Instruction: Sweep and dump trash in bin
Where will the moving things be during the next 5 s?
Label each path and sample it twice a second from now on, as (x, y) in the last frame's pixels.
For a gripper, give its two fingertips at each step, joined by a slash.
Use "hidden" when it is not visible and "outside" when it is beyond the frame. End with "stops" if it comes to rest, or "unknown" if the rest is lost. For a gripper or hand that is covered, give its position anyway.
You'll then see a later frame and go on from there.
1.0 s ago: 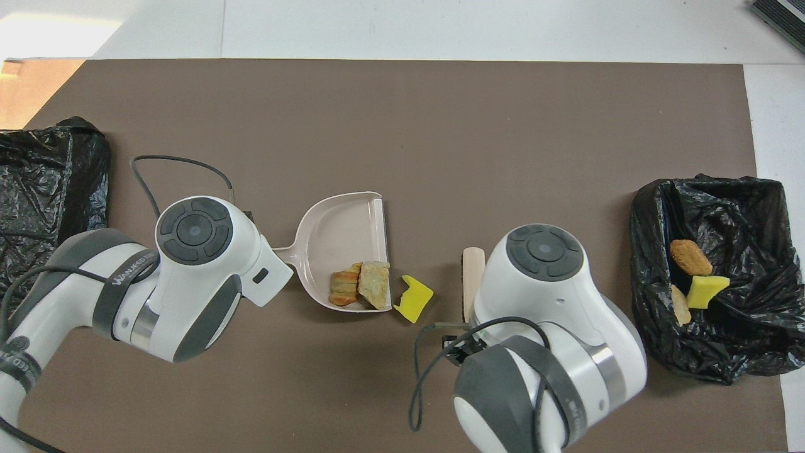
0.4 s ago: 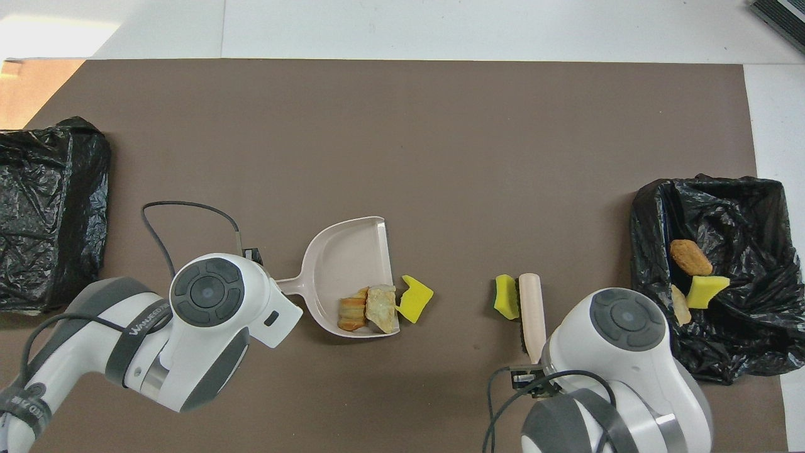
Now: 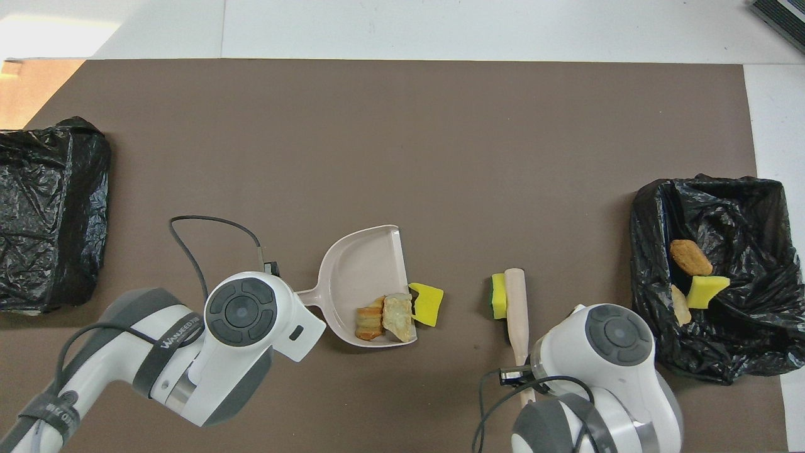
beige dustpan: (357, 287) (357, 288) (360, 282) (354, 264) (338, 253) (318, 238) (247, 206) (172, 182) (68, 196) (10, 221) (2, 187)
beige hand brush: (519, 335) (474, 336) (407, 356) (399, 357) (421, 351) (424, 349) (413, 357) (384, 380) (366, 392) stops
yellow-green sponge piece: (426, 303) (426, 303) (356, 282) (344, 262) (339, 248) (320, 232) (250, 199) (177, 175) (66, 189) hidden hidden
yellow-green sponge piece: (499, 296) (454, 296) (379, 303) (363, 296) (383, 281) (357, 269) (284, 241) (204, 219) (82, 236) (6, 253) hidden
golden croissant piece: (369, 320) (370, 321) (350, 303) (342, 283) (330, 275) (311, 262) (242, 233) (170, 211) (58, 221) hidden hidden
pale bread chunk: (398, 316) (399, 317) (353, 257) (343, 236) (326, 229) (305, 212) (241, 175) (172, 149) (62, 159) hidden hidden
robot's left gripper: (280, 310)/(278, 294) (281, 312)/(279, 295) (285, 305)/(283, 289) (278, 287)/(275, 271) (258, 276)/(255, 261) (243, 267)/(240, 251) (166, 235)/(165, 217) (48, 205)/(48, 186) outside outside outside
robot's right gripper: (531, 383)/(518, 383) (449, 391)/(437, 392) (415, 397)/(402, 399) (415, 400)/(402, 402) (445, 393)/(431, 396) (447, 390)/(433, 394) (439, 397)/(425, 400) (381, 445)/(367, 446) (372, 445)/(358, 446) stops

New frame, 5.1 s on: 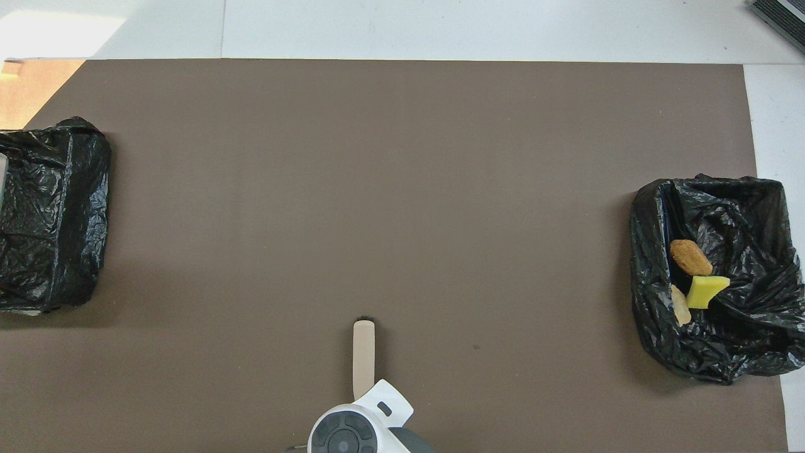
beige dustpan: (1, 179) hidden hidden (16, 224) (69, 172) (142, 159) (222, 146) (360, 167) (366, 171) stops
yellow-green sponge piece: hidden (10, 244) (8, 271) (8, 271) (8, 271) (8, 271) hidden (8, 271) stops
robot's left gripper: outside outside outside outside outside (159, 231)/(140, 226) (304, 219)/(288, 219) (371, 239)/(348, 239) (321, 200)/(272, 205) (210, 186)/(154, 186) (115, 213)/(48, 211)
robot's right gripper: (372, 437)/(353, 437) (396, 400)/(353, 394) (489, 358)/(430, 347) (601, 288)/(536, 280) (637, 238)/(568, 231) (655, 236)/(584, 228) (688, 239)/(616, 236) (693, 235)/(621, 232) (698, 233)/(626, 233) (716, 233)/(645, 232) (716, 234)/(644, 232)

